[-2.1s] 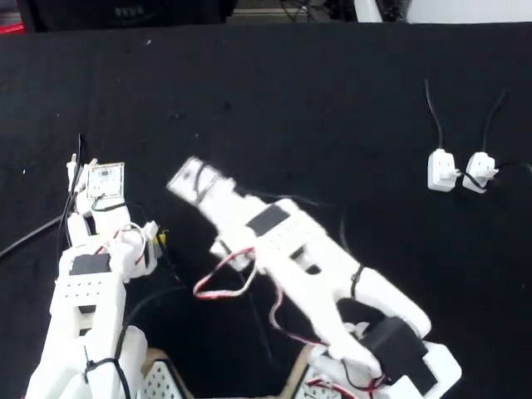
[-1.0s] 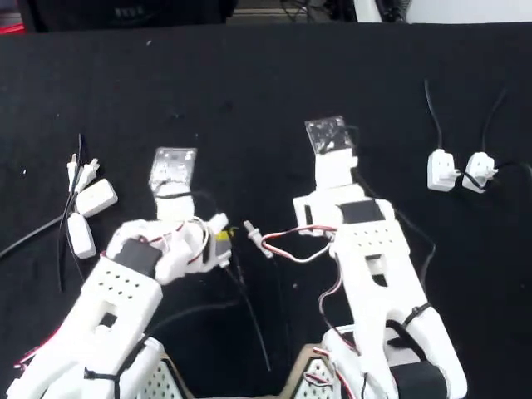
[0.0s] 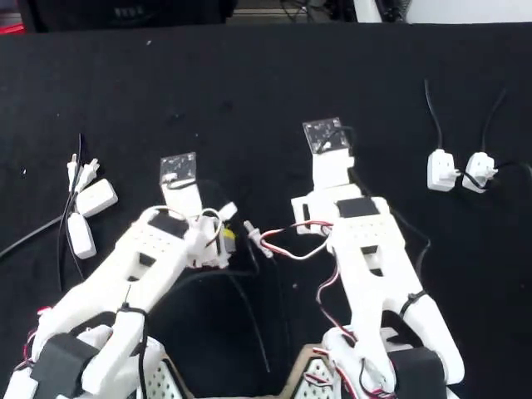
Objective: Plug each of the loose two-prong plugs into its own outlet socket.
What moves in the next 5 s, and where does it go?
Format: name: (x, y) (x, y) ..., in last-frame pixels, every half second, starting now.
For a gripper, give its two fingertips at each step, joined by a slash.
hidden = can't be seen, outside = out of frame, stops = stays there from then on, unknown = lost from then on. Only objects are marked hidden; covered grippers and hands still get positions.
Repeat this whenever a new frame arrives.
white outlet socket with black cord: (209, 244) (194, 238) (179, 231) (176, 228) (175, 227) stops
white two-prong plug with black cord: (258, 239) (258, 239) (258, 239) (258, 239) (257, 239) hidden (248, 240) hidden hidden (251, 229) (252, 231)
left gripper: (230, 209)/(232, 239) (224, 208)/(209, 245) (217, 206)/(187, 251) (203, 207)/(183, 248) (191, 205)/(186, 239) (190, 204)/(186, 237) (190, 204)/(186, 237) (190, 204)/(186, 237) (190, 204)/(186, 237) (189, 199)/(185, 237) (192, 205)/(179, 240)
right gripper: (316, 205)/(339, 200) (313, 206)/(336, 201) (310, 207)/(333, 202) (276, 226)/(296, 217) (250, 243)/(268, 231) (243, 249)/(260, 237) (241, 247)/(255, 237) (239, 244)/(252, 235) (237, 242)/(249, 234) (244, 234)/(255, 226) (246, 235)/(258, 227)

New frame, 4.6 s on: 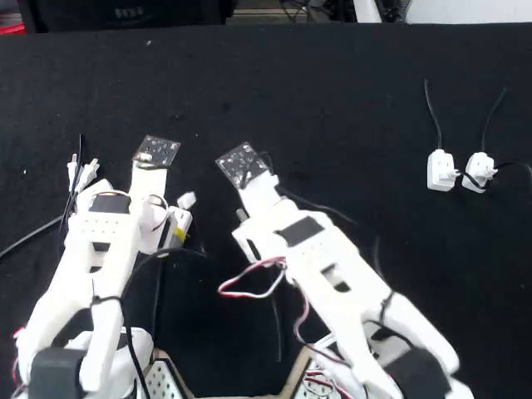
white outlet socket with black cord: (175, 227) (176, 222) (177, 218) (185, 220) (206, 231) (220, 241) (214, 238) (200, 229) (200, 229) (195, 225) (198, 228)
white two-prong plug with black cord: (251, 229) (253, 232) (254, 234) (262, 230) (274, 224) (278, 222) stops
left gripper: (189, 199)/(185, 237) (192, 207)/(177, 241) (188, 200)/(168, 232) (185, 178)/(175, 209) (204, 170)/(202, 200) (225, 195)/(209, 230) (219, 231)/(194, 273) (182, 226)/(162, 264) (200, 251)/(174, 295) (185, 246)/(160, 292) (169, 220)/(148, 262)
right gripper: (245, 232)/(257, 224) (247, 236)/(258, 228) (248, 237)/(260, 230) (256, 233)/(267, 226) (268, 227)/(279, 221) (272, 225)/(283, 219) stops

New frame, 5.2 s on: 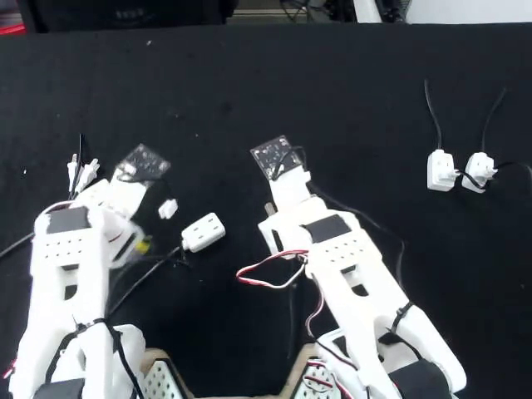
white two-prong plug with black cord: (278, 222) (278, 222) (254, 233) hidden hidden hidden hidden hidden hidden hidden (224, 233)
left gripper: (169, 209)/(149, 249) (206, 192)/(206, 214) (189, 194)/(193, 212) (182, 197)/(188, 215) (182, 202)/(189, 221) (182, 204)/(190, 224) (185, 204)/(191, 224) (183, 202)/(190, 223) (186, 204)/(192, 224) (155, 204)/(166, 214) (147, 230)/(155, 247)
right gripper: (272, 225)/(283, 219) (272, 225)/(283, 219) (248, 237)/(259, 229) (231, 243)/(241, 234) (218, 246)/(228, 236) (211, 247)/(220, 237) (215, 249)/(224, 239) (214, 248)/(224, 238) (215, 249)/(224, 239) (230, 244)/(239, 234) (219, 236)/(230, 228)

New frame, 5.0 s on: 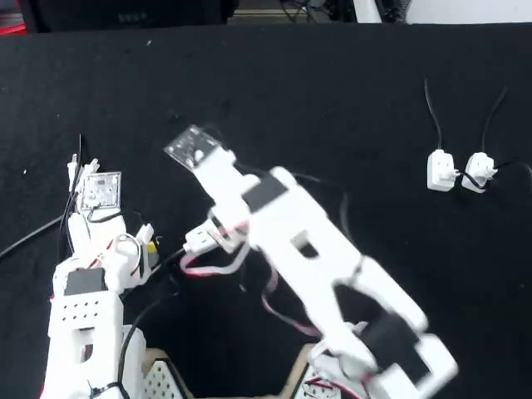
white two-prong plug with black cord: (224, 233) (224, 225) (224, 219) (225, 221) (226, 223) (226, 224) (222, 225) (218, 228) (218, 227) (217, 228) (214, 225)
left gripper: (147, 230)/(155, 247) (148, 232)/(156, 249) (149, 233)/(156, 250) (149, 233)/(156, 250) (149, 233)/(156, 250) (149, 233)/(156, 250) (146, 232)/(154, 250) (142, 232)/(150, 249) (142, 232)/(150, 249) (137, 231)/(145, 248) (136, 231)/(144, 248)
right gripper: (219, 236)/(230, 228) (219, 228)/(230, 220) (218, 222)/(230, 215) (219, 224)/(231, 217) (220, 227)/(232, 219) (220, 227)/(232, 220) (216, 228)/(228, 221) (212, 231)/(224, 223) (212, 230)/(224, 223) (211, 232)/(223, 224) (208, 229)/(219, 221)

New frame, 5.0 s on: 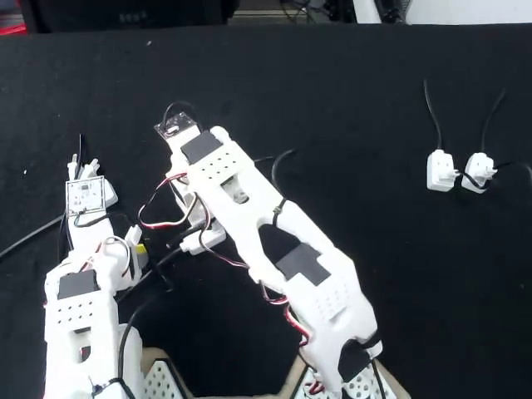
white two-prong plug with black cord: (214, 225) (218, 229) (225, 235) (219, 229) (212, 227) (212, 227) (224, 249) (230, 263) (224, 265) (226, 259) (235, 240)
right gripper: (208, 229)/(219, 221) (212, 232)/(223, 225) (219, 238)/(231, 230) (213, 232)/(224, 224) (206, 230)/(218, 223) (206, 230)/(218, 223) (211, 238)/(228, 226) (218, 254)/(238, 240) (218, 268)/(235, 257) (221, 259)/(236, 251) (231, 240)/(244, 234)

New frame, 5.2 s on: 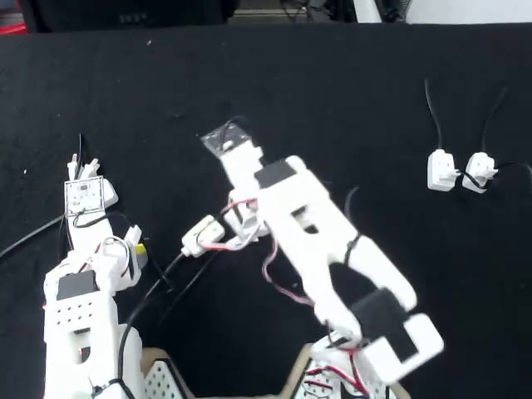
white two-prong plug with black cord: (239, 233) (229, 234) (237, 225) (263, 226) (279, 231) (281, 230) (282, 227) (277, 224) (271, 221) (267, 223) (266, 231)
right gripper: (234, 233)/(247, 227) (223, 234)/(237, 231) (231, 224)/(245, 225) (257, 226)/(272, 223) (269, 231)/(287, 223) (268, 228)/(287, 226) (276, 227)/(289, 226) (271, 225)/(284, 221) (266, 222)/(278, 216) (262, 224)/(274, 216) (261, 233)/(272, 224)

